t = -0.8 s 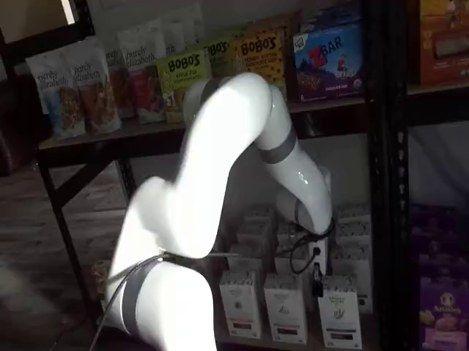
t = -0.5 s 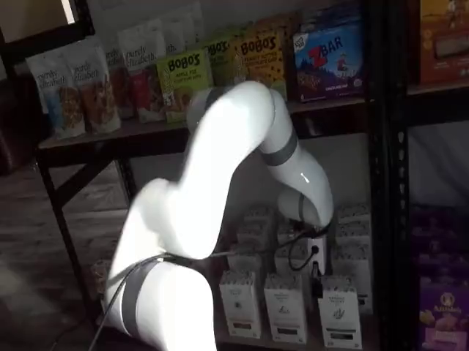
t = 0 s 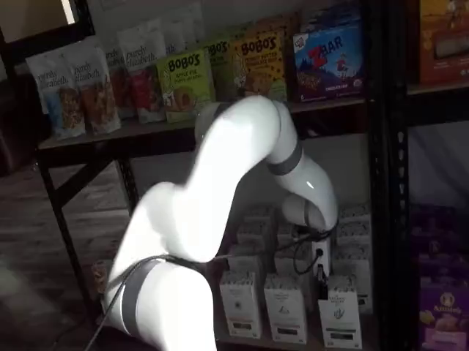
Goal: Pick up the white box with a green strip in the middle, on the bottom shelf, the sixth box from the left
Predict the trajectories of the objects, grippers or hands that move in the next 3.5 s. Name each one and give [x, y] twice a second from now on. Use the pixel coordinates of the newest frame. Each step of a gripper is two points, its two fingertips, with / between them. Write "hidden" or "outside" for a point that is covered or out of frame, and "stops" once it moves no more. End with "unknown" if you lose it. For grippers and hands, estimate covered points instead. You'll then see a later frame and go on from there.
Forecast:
white box with green strip: [339, 312] [339, 312] [339, 312] [339, 312] [340, 311] [338, 312] [333, 316] [325, 320]
gripper: [323, 296]/[324, 272] [328, 301]/[329, 278] [329, 304]/[330, 281] [331, 301]/[331, 283] [331, 299]/[331, 285] [331, 300]/[331, 286] [325, 304]/[326, 290] [315, 307]/[317, 292]

